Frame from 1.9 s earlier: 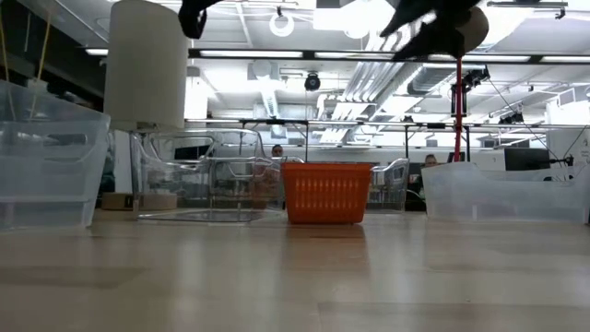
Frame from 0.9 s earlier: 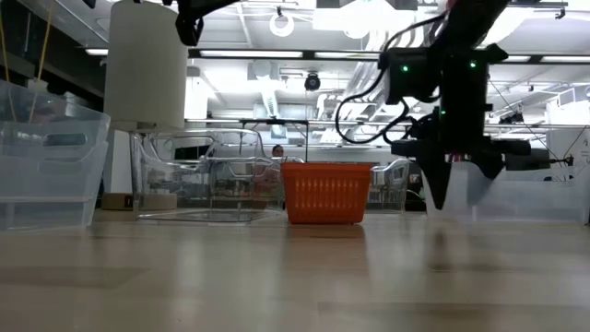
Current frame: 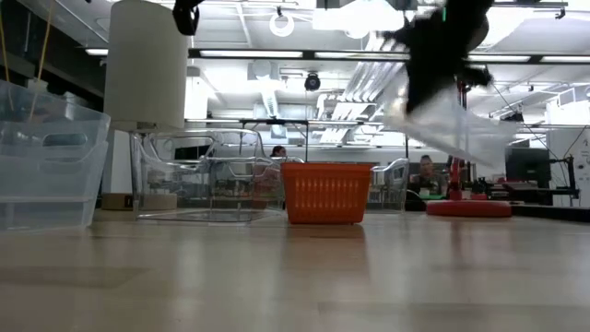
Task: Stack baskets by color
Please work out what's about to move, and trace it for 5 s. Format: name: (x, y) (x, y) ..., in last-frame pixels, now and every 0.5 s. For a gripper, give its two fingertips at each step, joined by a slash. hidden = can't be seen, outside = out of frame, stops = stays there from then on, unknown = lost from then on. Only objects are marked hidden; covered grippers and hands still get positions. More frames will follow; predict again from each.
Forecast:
frosted plastic basket: (449, 118) (330, 39) (195, 23) (153, 32) (111, 41) (69, 51) (97, 47) (115, 32) (112, 53) (124, 48) (94, 62)
stack of frosted plastic baskets: (44, 161) (44, 161) (44, 161) (46, 161) (48, 161) (50, 161) (71, 159) (81, 159) stops
robot's right gripper: (403, 112)/(404, 112) outside outside outside outside outside outside outside outside outside outside

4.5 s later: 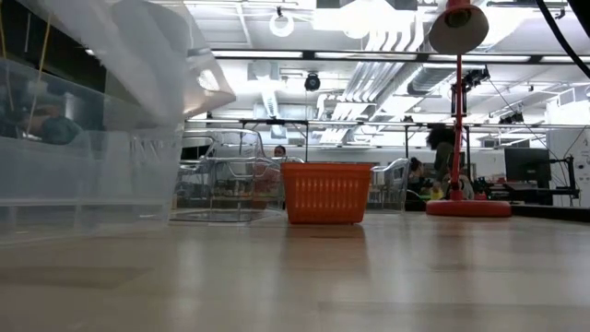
frosted plastic basket: (124, 48) (94, 62) (86, 77) (83, 94) (83, 97) stops
stack of frosted plastic baskets: (81, 159) (83, 159) (86, 160) (90, 161) stops
robot's right gripper: outside outside outside outside/(40, 10) outside outside outside (469, 24)/(470, 27) (456, 20)/(460, 48) (430, 46)/(433, 77) (418, 46)/(423, 76)

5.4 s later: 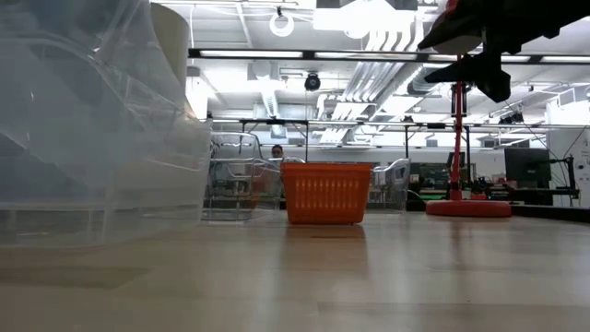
frosted plastic basket: (83, 100) (94, 79) (101, 58) (94, 63) (97, 92) (97, 103) (97, 118) (97, 125) stops
robot's left gripper: (52, 12)/outside outside outside (29, 4)/(29, 4) (17, 12)/(17, 12) (25, 18)/(11, 13) outside outside outside outside outside
robot's right gripper: (416, 49)/(423, 78) (417, 51)/(423, 80) (418, 53)/(424, 82) (417, 56)/(424, 83) (417, 56)/(425, 84) (417, 56)/(425, 84) (416, 52)/(423, 81) outside/(412, 10) outside outside outside

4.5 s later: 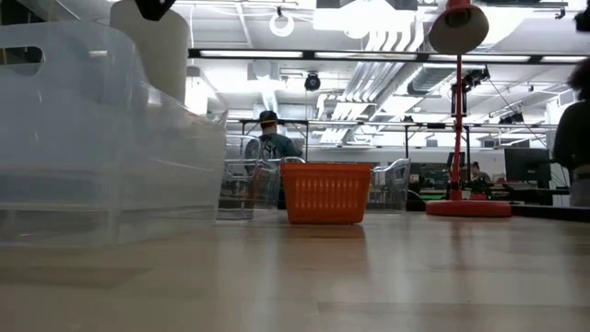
clear plastic bin: hidden hidden (512, 83) (416, 42) (381, 58) (368, 90) (354, 122) (352, 134) (354, 141) (363, 139) (372, 136)
clear plastic bin: (347, 185) (347, 185) (347, 185) (347, 185) (347, 185) (347, 185) (347, 185) (348, 185) (353, 185) (361, 185) (369, 185)
robot's right gripper: outside outside (572, 66)/(572, 66) outside (311, 20)/(311, 20) (324, 106)/(324, 106) (334, 122)/(334, 122) (333, 134)/(333, 134) (340, 141)/(340, 141) (352, 135)/(352, 135) (361, 137)/(361, 137)

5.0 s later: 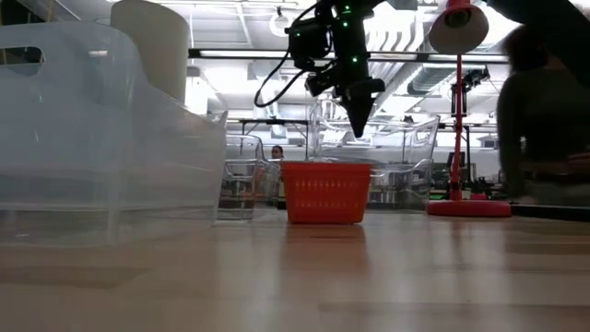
clear plastic bin: (372, 136) (371, 151) (369, 166) (371, 172) stops
robot's left gripper: outside outside outside outside outside outside outside outside (218, 14)/outside (179, 119)/(198, 115) (179, 151)/(200, 148)
robot's right gripper: (361, 137)/(361, 137) (359, 138)/(359, 138) (362, 137)/(359, 134) (356, 92)/(358, 96) (356, 3)/(361, 18) (437, 36)/(442, 59) outside/(422, 32) outside/(417, 27) stops

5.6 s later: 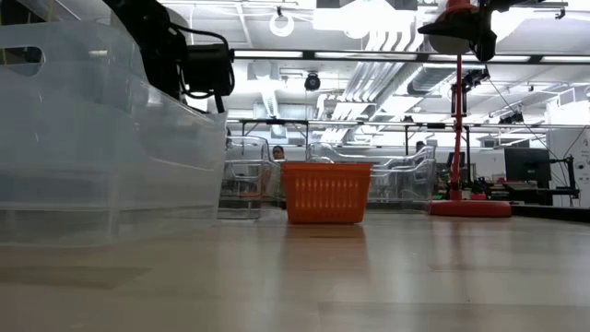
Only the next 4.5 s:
clear plastic bin: (371, 172) (371, 172) (371, 172) (371, 172) (371, 172) (371, 172) (365, 172) (334, 172) (313, 172) (313, 172)
clear plastic bin: (371, 185) (371, 185) (371, 185) (371, 185) (371, 185) (371, 185) (365, 185) (334, 185) (313, 184) (313, 184)
clear plastic bin: (221, 178) (221, 178) (247, 107) (281, 26) (301, 19) (321, 12) (324, 13) (319, 21) (309, 41) (298, 74)
robot's left gripper: (171, 177)/(191, 177) (186, 171)/(187, 171) (217, 101)/(217, 101) (258, 32)/(258, 32) (298, 16)/(298, 16) (301, 14)/(301, 14) (301, 15)/(301, 15) (297, 20)/(297, 20) (284, 30)/(284, 30) (291, 55)/(291, 55)
robot's right gripper: outside/(417, 29) outside/(417, 29) outside/(418, 29) (410, 7)/(416, 39) (410, 85)/(425, 101) (444, 125)/(444, 125) (431, 156)/(431, 156) (397, 161)/(397, 161) (391, 137)/(391, 137) (441, 93)/(441, 93)

